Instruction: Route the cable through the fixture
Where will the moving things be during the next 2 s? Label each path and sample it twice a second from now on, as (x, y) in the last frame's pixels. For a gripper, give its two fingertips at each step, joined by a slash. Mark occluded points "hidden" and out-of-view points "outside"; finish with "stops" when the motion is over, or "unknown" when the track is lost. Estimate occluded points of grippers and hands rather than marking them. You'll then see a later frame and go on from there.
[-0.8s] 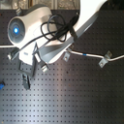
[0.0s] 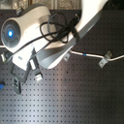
robot's right gripper: (34, 48)/(35, 47) (29, 48)/(30, 47) (31, 48)/(32, 47) (32, 47)/(32, 46) (32, 46)/(32, 45)

